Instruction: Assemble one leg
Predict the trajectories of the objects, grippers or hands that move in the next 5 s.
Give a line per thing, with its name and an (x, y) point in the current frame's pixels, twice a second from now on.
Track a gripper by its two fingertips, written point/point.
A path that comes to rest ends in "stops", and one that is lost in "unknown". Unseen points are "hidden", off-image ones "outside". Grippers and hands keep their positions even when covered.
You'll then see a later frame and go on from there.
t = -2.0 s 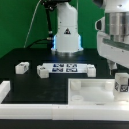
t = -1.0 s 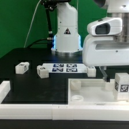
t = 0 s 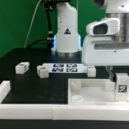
gripper: (116, 81)/(128, 81) (116, 80)/(127, 82) (119, 79)/(124, 83) (119, 78)/(126, 85) (114, 78)/outside (110, 80)/outside (107, 81)/outside (115, 81)/(127, 81) (116, 80)/(125, 83) (118, 80)/(122, 84) (117, 79)/(124, 85)

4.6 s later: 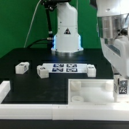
white table leg with markers: (121, 90) (121, 90) (122, 90) (122, 90) (120, 90) (118, 90) (119, 90) (121, 90) (122, 90) stops
gripper: (119, 80)/(122, 84) (115, 78)/(126, 86) (111, 79)/outside (109, 81)/outside (106, 83)/outside (113, 82)/(124, 81) (114, 81)/(126, 82) (117, 80)/(125, 83) (121, 80)/(123, 84) (117, 77)/(128, 86) (112, 79)/outside

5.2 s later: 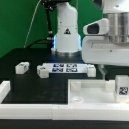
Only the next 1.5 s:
white table leg with markers: (122, 90) (122, 90) (120, 90) (113, 90)
white square tabletop: (97, 94) (97, 94) (96, 94) (93, 93)
gripper: (110, 80)/outside (107, 81)/outside (114, 80)/(126, 80) (109, 79)/(120, 81)

